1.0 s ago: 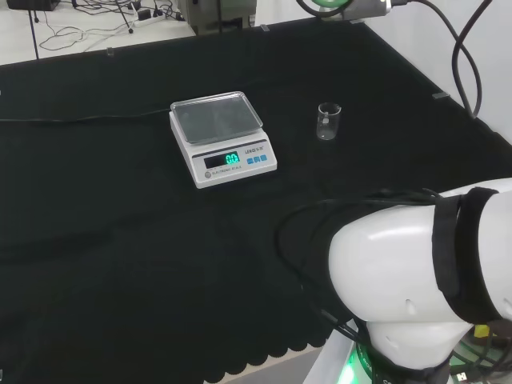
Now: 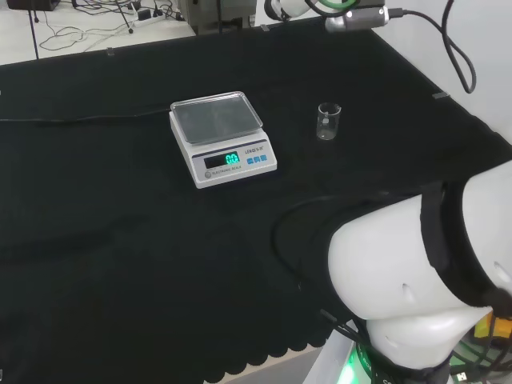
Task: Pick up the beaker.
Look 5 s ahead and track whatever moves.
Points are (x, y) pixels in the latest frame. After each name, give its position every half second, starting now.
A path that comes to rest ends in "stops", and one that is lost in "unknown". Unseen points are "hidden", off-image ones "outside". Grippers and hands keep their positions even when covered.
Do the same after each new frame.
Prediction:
robot's hand: outside (282, 13) (294, 33) (306, 40) (313, 37) (315, 59) (312, 70) (316, 81) (321, 89) (319, 96) (314, 102)

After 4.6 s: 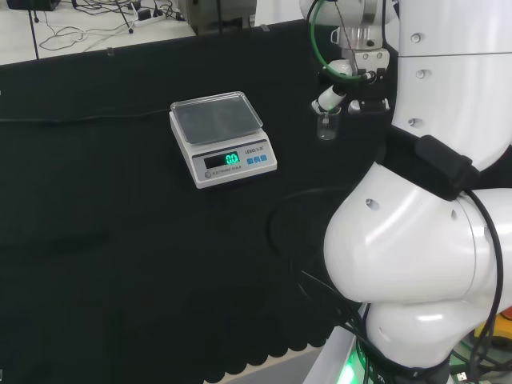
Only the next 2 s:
small clear glass beaker: (328, 122) (328, 122) (328, 122) (329, 121) (330, 110)
robot's hand: (317, 97) (314, 103) (315, 107) (321, 114) (321, 112)

